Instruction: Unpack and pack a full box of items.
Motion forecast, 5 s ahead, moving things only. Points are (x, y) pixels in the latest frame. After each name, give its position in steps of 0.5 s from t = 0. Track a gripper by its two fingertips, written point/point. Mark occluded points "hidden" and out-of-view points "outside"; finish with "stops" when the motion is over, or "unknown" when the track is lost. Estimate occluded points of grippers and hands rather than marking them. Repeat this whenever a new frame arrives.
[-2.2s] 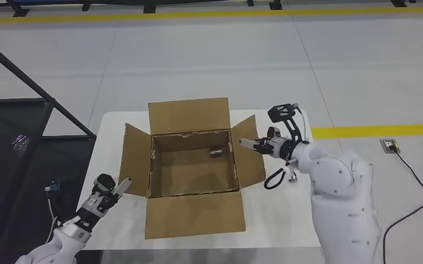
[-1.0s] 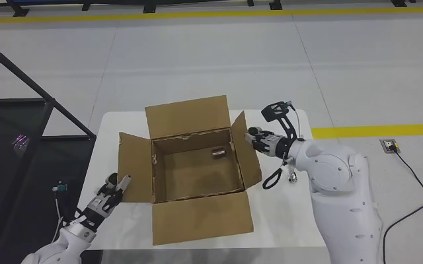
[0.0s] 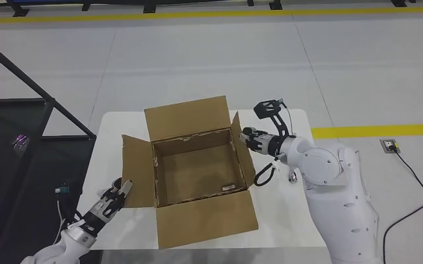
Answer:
brown cardboard box: (199, 170) (203, 173) (206, 177) (203, 174) (201, 172) (204, 174) (207, 174) (208, 173) (209, 171) (205, 175) (202, 180)
silver metal socket: (229, 189) (235, 192) (239, 193) (231, 175) (226, 158) (229, 157) (233, 164) hidden hidden hidden (197, 207)
robot's left gripper: (131, 180)/(131, 180) (135, 184)/(135, 184) (136, 190)/(136, 190) (136, 193)/(136, 193) (136, 188)/(136, 188) (140, 190)/(140, 190) (145, 193)/(145, 193) (149, 195)/(149, 195) (149, 194)/(149, 194) (134, 190)/(134, 190) (132, 193)/(132, 193)
robot's right gripper: (239, 135)/(239, 135) (239, 136)/(239, 136) (237, 137)/(237, 136) (237, 137)/(237, 137) (230, 137)/(231, 136) (227, 137)/(228, 137) (222, 138)/(222, 138) (215, 139)/(216, 139) (213, 137)/(214, 137) (225, 137)/(226, 137) (230, 145)/(231, 145)

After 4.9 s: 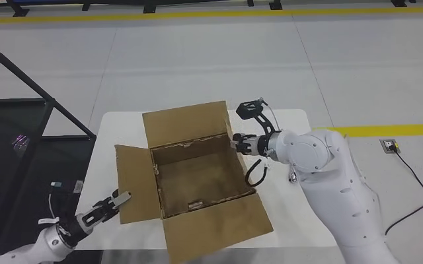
silver metal socket: (196, 206) (199, 202) (197, 189) (196, 179) (195, 171) (194, 163) hidden hidden hidden hidden hidden
robot's left gripper: (131, 193)/(131, 193) (136, 191)/(136, 191) (137, 193)/(137, 192) (134, 186)/(134, 186) (135, 186)/(135, 186) (130, 191)/(133, 182) (125, 191)/(126, 181) (125, 193)/(126, 183) (127, 193)/(132, 186) (141, 197)/(147, 196) (137, 204)/(146, 204)
robot's right gripper: (229, 143)/(230, 143) (230, 148)/(231, 148) (230, 146)/(231, 146) (228, 143)/(228, 143) (218, 143)/(242, 135) (196, 158)/(233, 137) (171, 166)/(203, 144) (174, 174)/(197, 144) (181, 179)/(199, 146) (187, 180)/(196, 144) (188, 180)/(196, 144)

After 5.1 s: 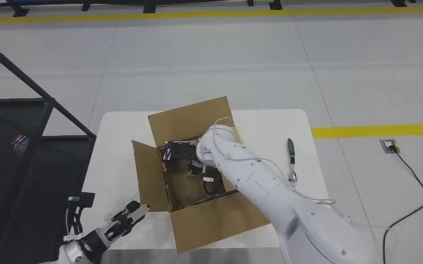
brown cardboard box: (205, 172) (205, 172) (203, 173) (197, 179) (188, 180) (186, 180) (186, 180) (186, 180) (188, 182) stops
robot's left gripper: (140, 206)/(147, 207) (153, 209)/(154, 209) (147, 213)/(147, 213) (134, 219)/(134, 219) (117, 202)/(118, 202) (117, 209)/(124, 209) (129, 219)/(142, 221) (145, 223)/(149, 224) (149, 230)/(152, 232) (150, 231)/(150, 231) (142, 229)/(152, 234)
robot's right gripper: (188, 180)/(195, 144) (188, 182)/(195, 146) (190, 189)/(192, 153) (188, 192)/(189, 156) (187, 195)/(189, 158) (184, 195)/(186, 158) (175, 192)/(185, 156) (176, 192)/(188, 158) (180, 197)/(190, 163) stops

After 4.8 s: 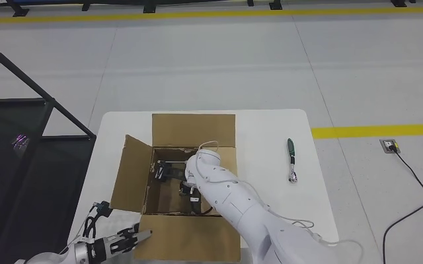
silver metal socket: hidden hidden hidden hidden hidden hidden hidden hidden (159, 160) (193, 160) (236, 160)
robot's left gripper: (147, 229)/(152, 232) (138, 229)/(151, 237) stops
robot's right gripper: (180, 198)/(190, 163) (180, 205)/(188, 170) (182, 205)/(188, 180) (184, 204)/(188, 187) (180, 202)/(185, 184) (182, 200)/(186, 188) (163, 185)/(165, 177) (150, 171)/(152, 164) (154, 168)/(158, 159) (155, 163)/(161, 154) (236, 154)/(244, 149)

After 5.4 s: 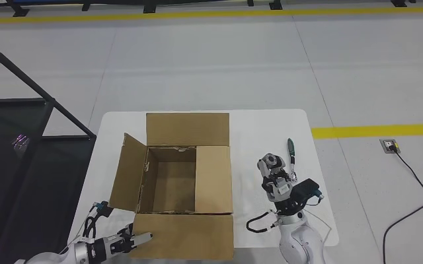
silver metal socket: (270, 160) (280, 155) (280, 160) (276, 162) (274, 164) (272, 167) stops
robot's left gripper: (138, 229)/(151, 237) (138, 229)/(151, 237) (138, 229)/(151, 237) (138, 229)/(151, 237) (138, 229)/(151, 237) (138, 229)/(151, 237) (138, 229)/(151, 237) (125, 220)/(136, 227) (122, 236)/outside (182, 212)/(196, 235) (179, 199)/(198, 218)
robot's right gripper: (262, 159)/(268, 156) (273, 152)/(279, 152) (274, 157)/(280, 157) (270, 159)/(278, 159) (267, 161)/(282, 161) (266, 158)/(283, 157) (264, 176)/(292, 160) (264, 180)/(291, 161) (267, 183)/(293, 160) (294, 199)/(318, 177) (297, 199)/(322, 177)

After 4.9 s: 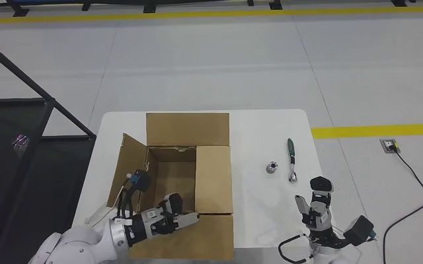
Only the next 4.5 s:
robot's left gripper: (179, 199)/(198, 218) (189, 194)/(206, 197) (195, 190)/(213, 189) (204, 184)/(219, 184) (233, 178)/(250, 185) (245, 183)/(269, 186) (249, 173)/(267, 178) (179, 164)/(177, 185) (109, 170)/(96, 182) (100, 173)/(90, 171)
robot's right gripper: (297, 199)/(322, 178) (300, 196)/(324, 176) (301, 197)/(325, 178) (299, 196)/(323, 176) (308, 203)/(332, 183) (313, 210)/(334, 186) (310, 210)/(327, 183) (262, 220)/(281, 178) (254, 183)/(274, 166) (252, 178)/(275, 168)

